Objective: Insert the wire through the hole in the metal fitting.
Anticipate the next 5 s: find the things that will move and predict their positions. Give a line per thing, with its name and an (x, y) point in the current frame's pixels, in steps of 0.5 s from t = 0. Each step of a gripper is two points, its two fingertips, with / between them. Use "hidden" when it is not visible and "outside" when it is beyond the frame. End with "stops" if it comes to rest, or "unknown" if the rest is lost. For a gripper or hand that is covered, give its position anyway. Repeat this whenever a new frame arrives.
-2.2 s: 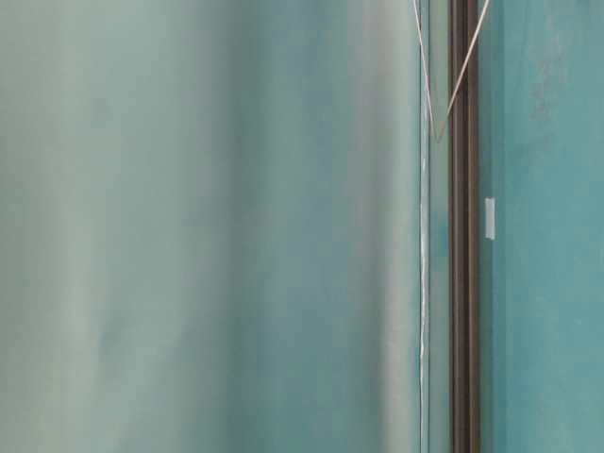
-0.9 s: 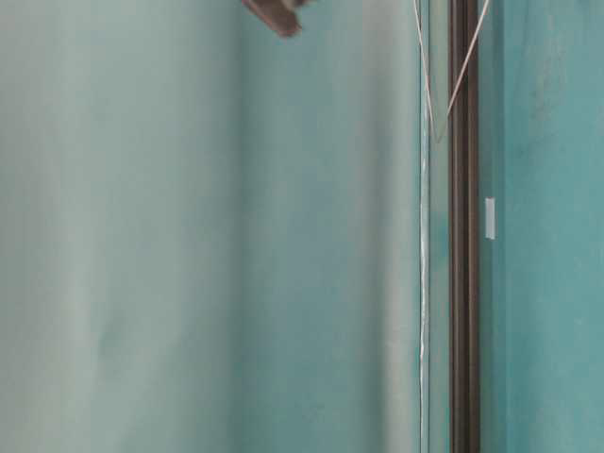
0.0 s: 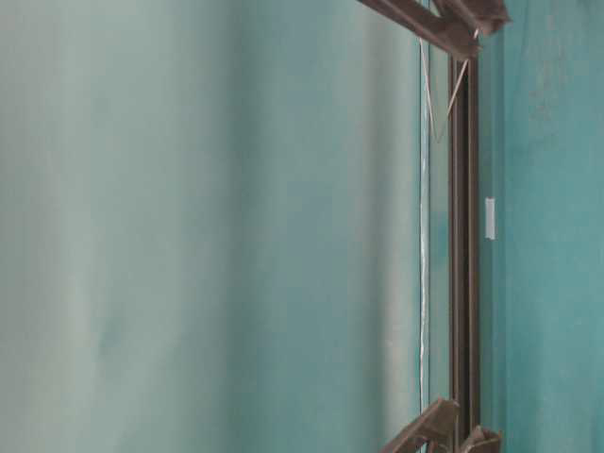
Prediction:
white wire: hidden hidden hidden hidden hidden hidden hidden (460, 67) (422, 50) (412, 25) hidden
left gripper: (450, 402)/(492, 431) (448, 399)/(490, 428) (460, 400)/(502, 428) (455, 395)/(496, 423) (455, 395)/(496, 423) (435, 393)/(473, 420) (416, 391)/(450, 418) (392, 390)/(422, 416) (356, 399)/(379, 430) (370, 404)/(394, 447) (425, 403)/(444, 436)
right gripper: (469, 55)/(498, 26) (534, 49)/(572, 25) (576, 50)/(602, 27) (587, 57)/(602, 33) outside outside outside (449, 34)/(459, 27) outside outside outside

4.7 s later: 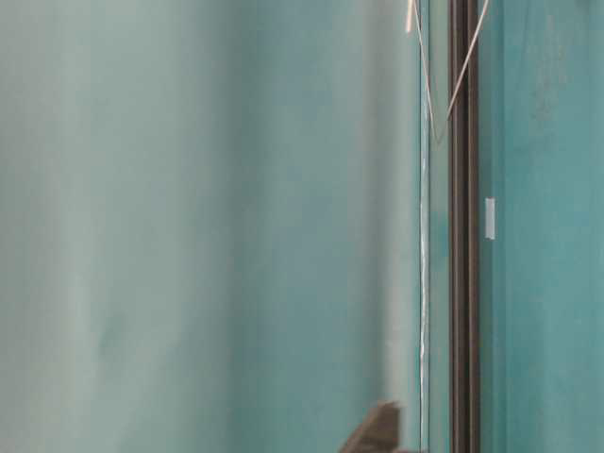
left gripper: (390, 404)/(415, 451) (450, 402)/(464, 425) (542, 389)/(550, 396) outside outside outside outside outside outside outside outside

